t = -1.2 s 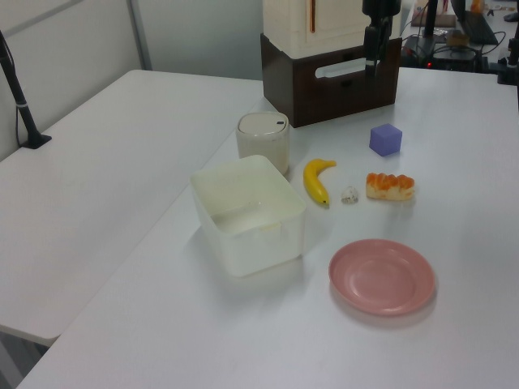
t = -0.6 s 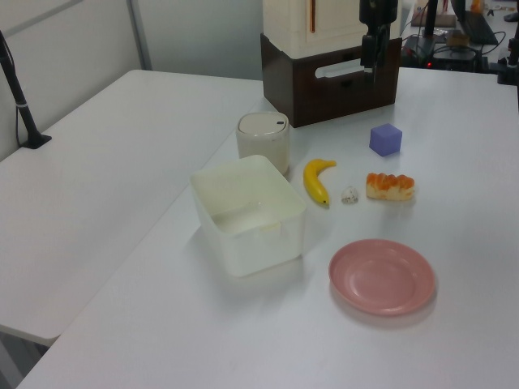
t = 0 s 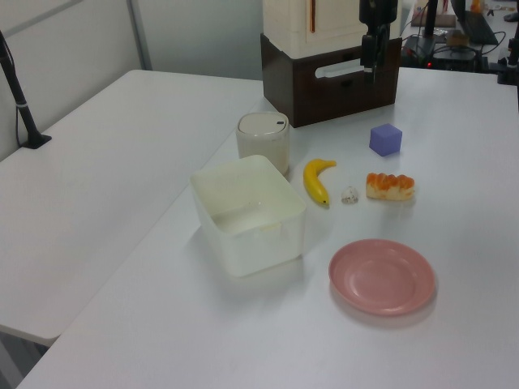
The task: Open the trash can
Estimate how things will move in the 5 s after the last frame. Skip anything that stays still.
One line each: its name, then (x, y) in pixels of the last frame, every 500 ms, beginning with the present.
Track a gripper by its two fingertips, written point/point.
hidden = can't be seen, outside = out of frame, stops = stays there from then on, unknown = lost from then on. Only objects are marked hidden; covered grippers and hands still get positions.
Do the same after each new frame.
gripper: (379, 66)/(368, 82) (351, 86)/(345, 95) (291, 105)/(291, 106) (282, 112)/(282, 113) (281, 121)/(281, 122) (280, 122)/(280, 122) (280, 122)/(280, 122) (276, 121)/(276, 121) stops

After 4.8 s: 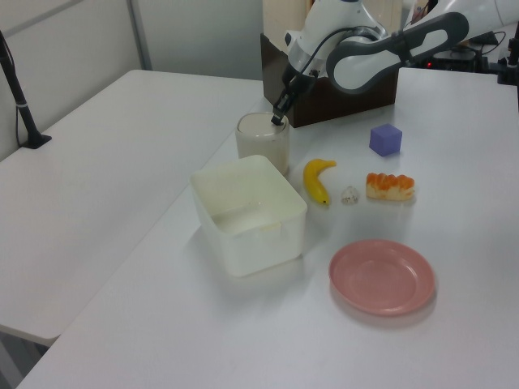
gripper: (276, 122)/(275, 122) (276, 122)/(275, 122) (276, 123)/(275, 123) (276, 120)/(275, 121) (274, 115)/(274, 115) (278, 100)/(273, 105) (299, 95)/(282, 110) (320, 99)/(305, 116) (347, 95)/(332, 113) (350, 89)/(335, 106) (371, 70)/(356, 87)

